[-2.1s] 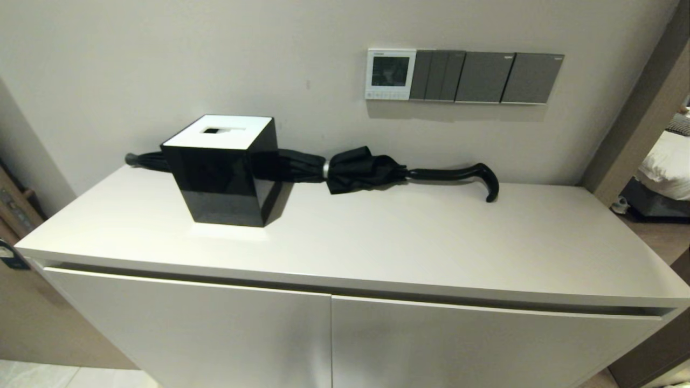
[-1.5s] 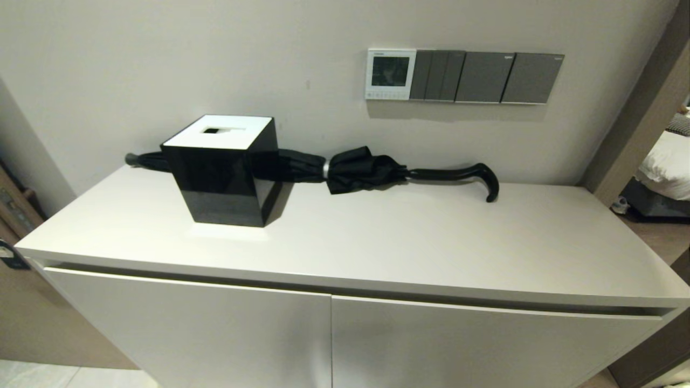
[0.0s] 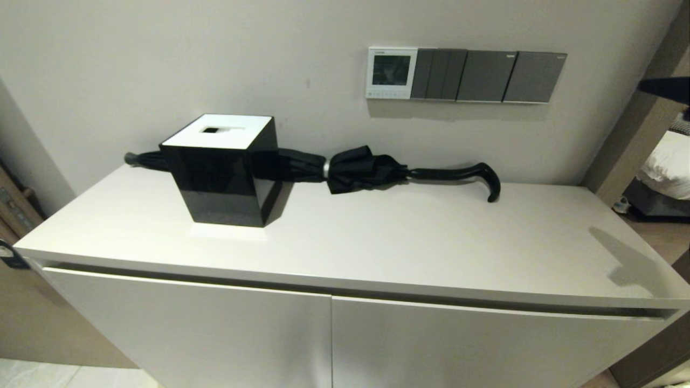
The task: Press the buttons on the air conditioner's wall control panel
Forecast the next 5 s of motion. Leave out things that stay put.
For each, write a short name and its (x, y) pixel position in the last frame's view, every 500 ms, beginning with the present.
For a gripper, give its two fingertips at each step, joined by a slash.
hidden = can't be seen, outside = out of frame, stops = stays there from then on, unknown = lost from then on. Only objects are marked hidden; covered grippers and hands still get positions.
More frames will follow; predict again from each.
robot's right gripper: (640, 78)/(642, 79) (514, 70)/(516, 70) (464, 68)/(466, 68) (447, 81)/(449, 81) (418, 96)/(420, 96) (407, 97)/(409, 97) (407, 97)/(409, 97) (406, 91)/(408, 91) (403, 92)/(405, 93) (403, 90)/(405, 90) (386, 87)/(388, 87)

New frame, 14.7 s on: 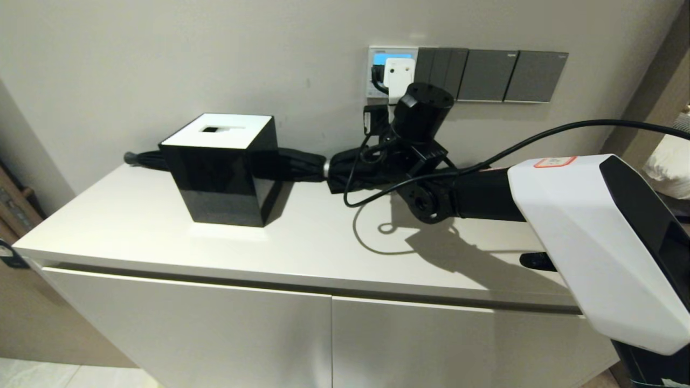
robot's right gripper: (393, 93)/(394, 93) (393, 94)/(395, 94) (392, 90)/(394, 89) (384, 80)/(386, 80) (411, 49)/(413, 49) (542, 52)/(545, 52) outside outside outside outside outside

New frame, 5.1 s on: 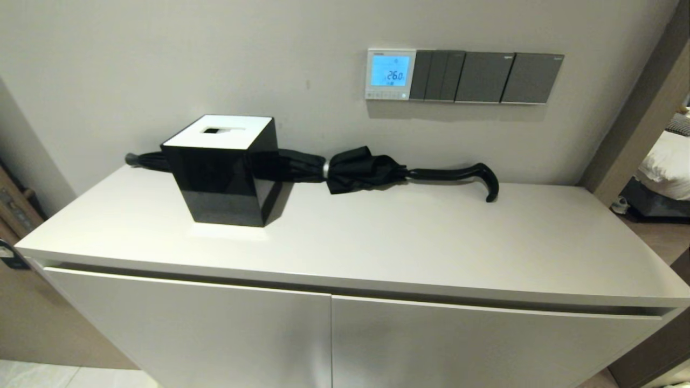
robot's right gripper: outside outside outside outside outside outside outside outside outside (651, 34)/(654, 34) (568, 27)/(571, 27)

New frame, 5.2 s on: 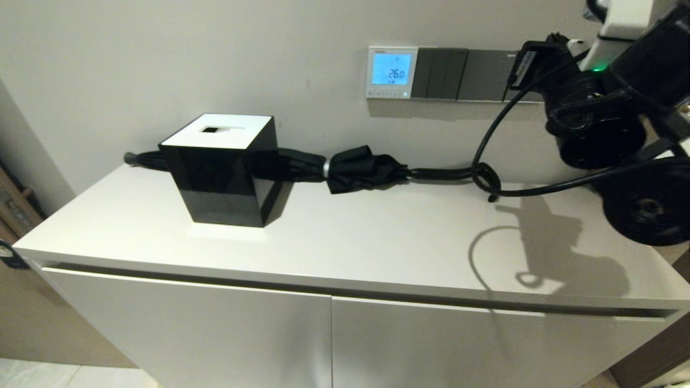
robot's right gripper: (550, 36)/(553, 36) (480, 65)/(482, 65) (442, 80)/(444, 80) (418, 86)/(421, 86) (403, 87)/(405, 87) (407, 81)/(409, 81) (409, 82)/(411, 83) (404, 85)/(406, 85) (401, 91)/(403, 91) stops

